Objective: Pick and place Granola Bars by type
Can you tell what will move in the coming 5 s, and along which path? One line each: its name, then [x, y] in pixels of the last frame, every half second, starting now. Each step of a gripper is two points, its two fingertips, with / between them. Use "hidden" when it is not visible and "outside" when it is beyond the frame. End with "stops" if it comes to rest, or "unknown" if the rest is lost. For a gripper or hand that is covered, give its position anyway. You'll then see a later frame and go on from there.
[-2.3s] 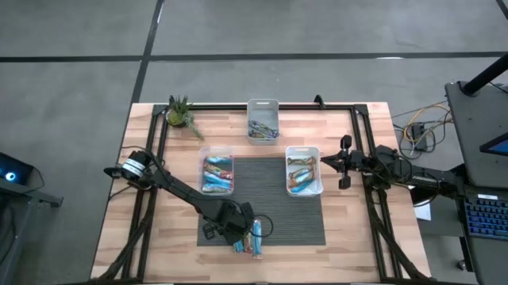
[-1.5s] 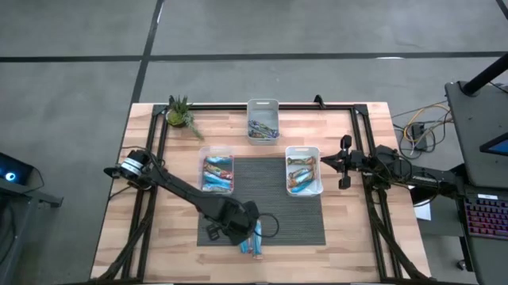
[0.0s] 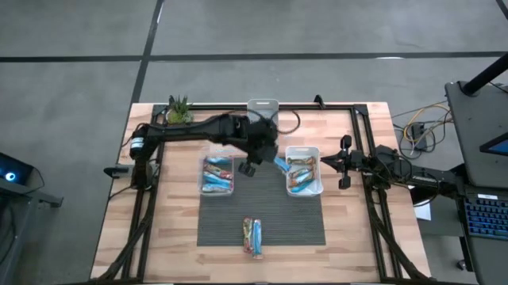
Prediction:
blue granola bar: [275, 159] [271, 136] [267, 113] [270, 109] [269, 113] [267, 116] [265, 118] [264, 119] stops
robot's left gripper: [269, 150]/[267, 154] [262, 120]/[261, 124] [258, 105]/[257, 110] [263, 104]/[263, 108] [263, 111]/[264, 115] [260, 119]/[261, 123] [257, 118]/[258, 122] [256, 117]/[257, 121] [257, 117]/[258, 121] [256, 115]/[258, 121] [262, 127]/[262, 129]

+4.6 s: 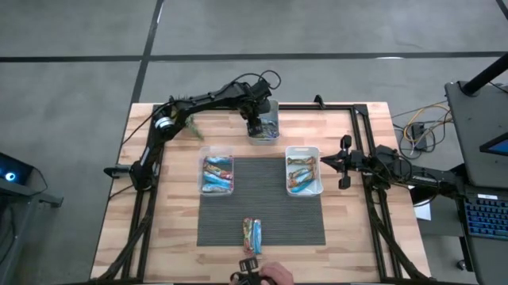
robot's left gripper: [256, 115]/[258, 122] [263, 130]/[263, 131] [264, 168]/[264, 168] [257, 213]/[257, 213] [254, 244]/[254, 245] [250, 251]/[241, 256] [252, 242]/[243, 246] [255, 233]/[247, 237] [256, 233]/[248, 236] [255, 234]/[248, 236] [254, 234]/[252, 235]

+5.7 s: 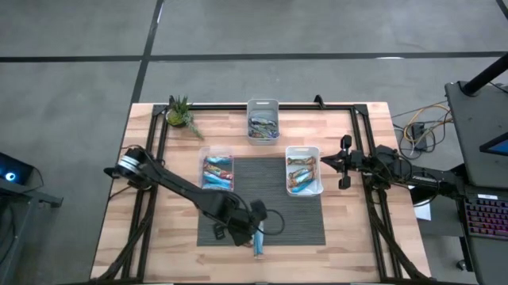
red and green granola bar: [247, 230] [245, 198] [240, 177] [232, 171] [223, 166] [218, 162] stops
robot's left gripper: [253, 226]/[251, 227] [253, 190]/[252, 191] [242, 168]/[241, 170] [229, 159]/[229, 161] [219, 158]/[219, 160] [221, 158]/[221, 159] [219, 161]/[219, 163] [219, 159]/[219, 162] [218, 159]/[219, 164] [226, 166]/[227, 171] [228, 173]/[228, 173]

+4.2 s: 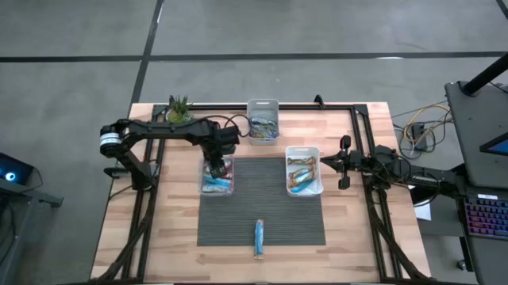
robot's left gripper: [220, 160]/[222, 165] [226, 169]/[226, 171] [237, 178]/[237, 178] [249, 194]/[249, 194] [251, 224]/[251, 224] [265, 237]/[265, 237] [257, 228]/[257, 228] [256, 227]/[256, 227] [260, 235]/[260, 235] [268, 237]/[262, 239] [267, 237]/[258, 240]

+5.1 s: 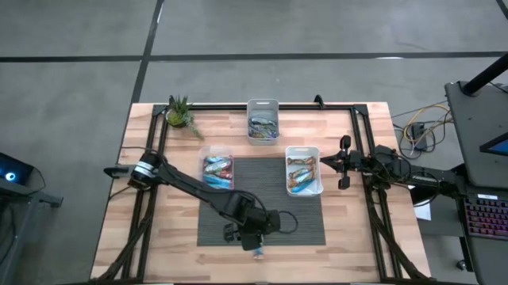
blue granola bar: [259, 239] [259, 239] [258, 239] [258, 239] [258, 239] [256, 239] [257, 239] [275, 221] [293, 202] [305, 189] [306, 184]
robot's left gripper: [266, 236]/[256, 239] [268, 233]/[259, 235] [268, 234]/[259, 236] [265, 234]/[257, 237] [264, 234]/[256, 236] [262, 235]/[257, 236] [262, 235]/[260, 235] [272, 230]/[270, 230] [291, 198]/[289, 200] [300, 171]/[299, 174] [299, 173]/[299, 175]

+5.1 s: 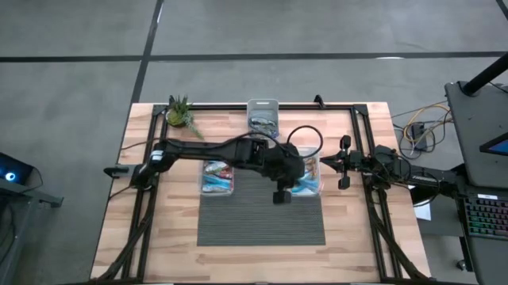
blue granola bar: [306, 183] [309, 173] [309, 166] [308, 166] [307, 169] [303, 172] stops
robot's left gripper: [299, 177]/[299, 179] [303, 173]/[303, 176] [307, 159]/[307, 161] [306, 166]/[306, 168] [305, 167]/[305, 169] [304, 167]/[305, 171] [304, 166]/[305, 172] [299, 171]/[299, 171] [286, 164]/[286, 164] [261, 164]/[261, 164] [235, 160]/[235, 160]

